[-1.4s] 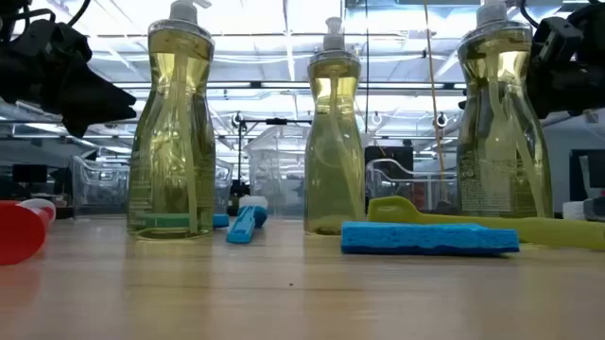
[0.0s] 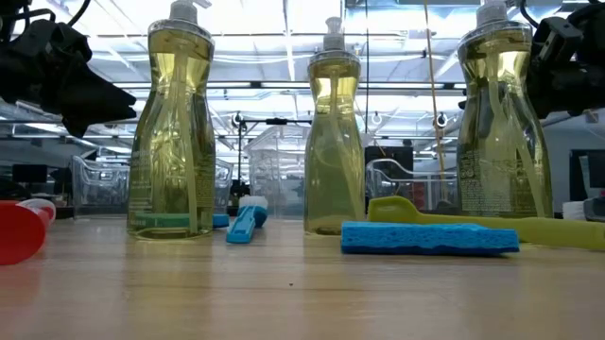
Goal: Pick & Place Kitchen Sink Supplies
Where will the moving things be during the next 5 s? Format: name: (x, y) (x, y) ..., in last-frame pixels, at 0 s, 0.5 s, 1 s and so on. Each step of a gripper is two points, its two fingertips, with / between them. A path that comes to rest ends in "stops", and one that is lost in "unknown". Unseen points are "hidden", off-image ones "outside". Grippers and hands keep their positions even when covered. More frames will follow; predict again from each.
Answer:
robot's right gripper: (465, 96)/(463, 105) (465, 93)/(462, 102) (461, 62)/(457, 72) (483, 7)/(475, 18) (534, 5)/(525, 17) (534, 21)/(519, 40) (529, 18)/(494, 59) (520, 1)/(475, 43) (508, 6)/(461, 46) (500, 3)/(451, 44) (487, 11)/(453, 39)

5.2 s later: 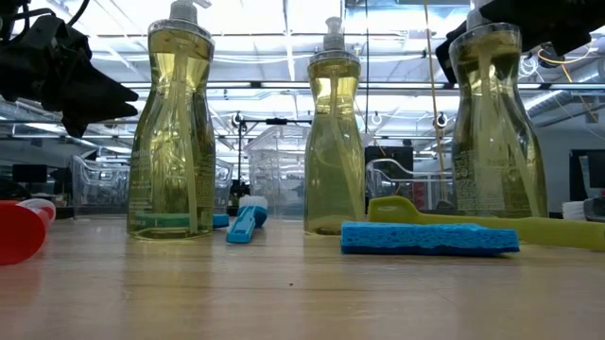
yellow soap pump bottle: (495, 122) (489, 98) (483, 75) (475, 39) (467, 17) (451, 13) (426, 12) (406, 15) (389, 23) (367, 26) (349, 26)
robot's left gripper: (137, 111)/(135, 97) (137, 111)/(135, 97) (143, 86)/(140, 68) (145, 58)/(140, 37) (142, 29)/(135, 6) (137, 15)/outside (140, 16)/outside outside outside outside (302, 15)/outside
robot's right gripper: (480, 11)/(455, 33) (467, 11)/(453, 27) outside outside outside outside outside outside outside outside outside

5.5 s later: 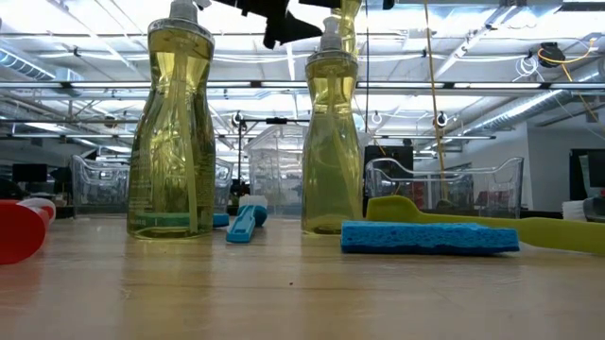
yellow soap pump bottle: (341, 28) (331, 38) (322, 47) (312, 57) (287, 71) (303, 100) (306, 125) (306, 140) (306, 152) (307, 156) (308, 160)
robot's left gripper: (325, 32)/(340, 4) (339, 37)/(355, 14) (342, 30)/(350, 18) (317, 45)/(330, 40) (288, 60)/(304, 55) (305, 83)/(322, 79) (308, 106)/(325, 103) (310, 122)/(327, 120) (305, 134)/(322, 133) stops
robot's right gripper: outside outside outside outside (337, 18)/(341, 28) (339, 26)/(343, 36) (345, 26)/(349, 36) stops

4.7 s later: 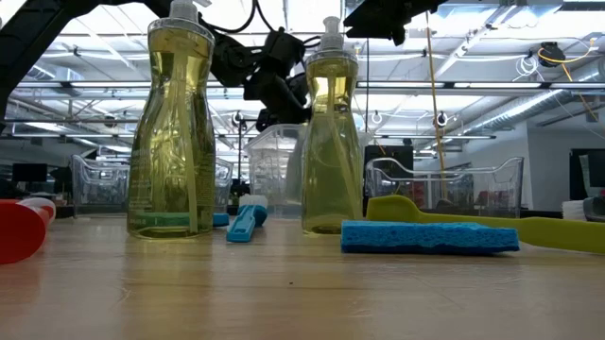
robot's left gripper: (305, 136)/(325, 134) (305, 133)/(327, 132) (307, 131)/(328, 131) (304, 127)/(328, 127) (302, 98)/(329, 103) (288, 43)/(315, 44) (258, 18)/(280, 11) (225, 36)/(246, 27) stops
robot's right gripper: (345, 24)/(349, 34) (345, 24)/(349, 34) (345, 24)/(349, 34) (345, 24)/(349, 34) (345, 24)/(348, 33) (345, 23)/(348, 33) (359, 13)/(356, 27) (380, 11)/(367, 26) (356, 16)/(343, 41) (333, 31)/(325, 56) (323, 33)/(315, 59)

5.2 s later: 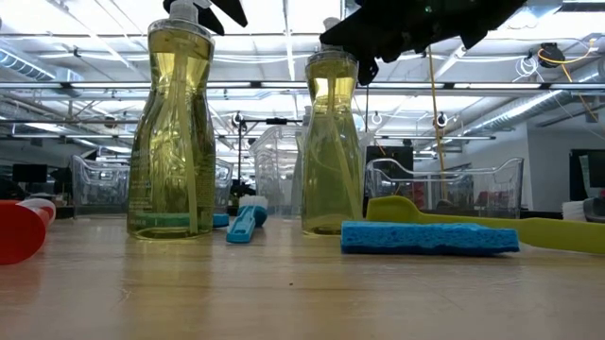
yellow soap pump bottle: (332, 134) (332, 135) (333, 71) (335, 44) (338, 41) (340, 38) (331, 25) (321, 17) (316, 16) (310, 34) (303, 60)
robot's left gripper: (227, 36)/(246, 26) (229, 36)/(248, 25) (254, 18)/outside (303, 6)/outside (325, 19)/outside (341, 25)/outside (348, 11)/outside (354, 12)/outside (355, 6)/outside (340, 38)/(348, 19) (302, 19)/(316, 10)
robot's right gripper: (322, 36)/(315, 60) (322, 44)/(319, 54) outside outside outside outside outside outside outside outside outside

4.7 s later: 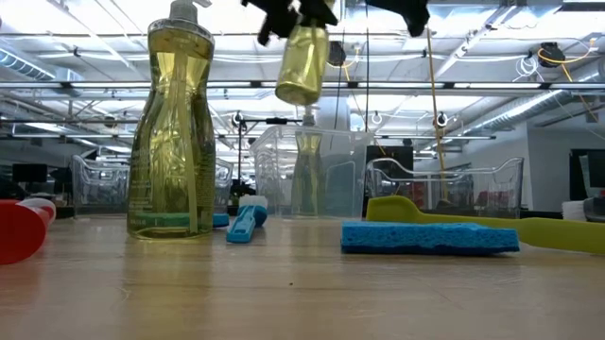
yellow soap pump bottle: (306, 45) (302, 70) (297, 94) (288, 110) (287, 119) (288, 129) (287, 136) (287, 149) (286, 157) stops
robot's left gripper: (322, 32)/(334, 19) (299, 43)/(315, 37) (304, 84)/(320, 83) (291, 103)/(307, 102) (290, 107)/(307, 107) (287, 117)/(306, 117) (284, 120)/(304, 122) (282, 121)/(306, 123) (281, 116)/(307, 120) (280, 70)/(305, 70) (309, 91)/(326, 88)
robot's right gripper: outside outside/(381, 2) stops

